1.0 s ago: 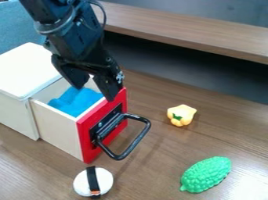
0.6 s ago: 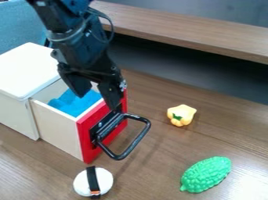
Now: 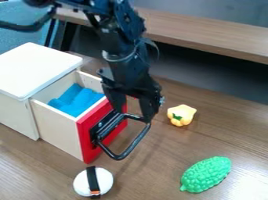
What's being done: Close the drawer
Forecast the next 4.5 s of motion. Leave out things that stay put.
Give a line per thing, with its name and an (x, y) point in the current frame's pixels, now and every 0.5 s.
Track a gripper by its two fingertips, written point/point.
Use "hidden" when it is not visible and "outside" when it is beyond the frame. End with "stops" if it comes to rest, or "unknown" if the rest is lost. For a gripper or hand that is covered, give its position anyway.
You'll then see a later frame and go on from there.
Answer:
wooden drawer with red front and black handle: (82, 115) (82, 115) (82, 115) (70, 110) (59, 104) (47, 99) (37, 94) stops
black robot gripper: (120, 113)/(148, 123) (118, 120)/(147, 132) (107, 129)/(135, 140) (94, 122)/(122, 133) (82, 116)/(109, 127) (70, 110)/(96, 120) (58, 105)/(82, 115) (57, 107)/(82, 119) (80, 105)/(107, 117) (90, 90)/(121, 101)

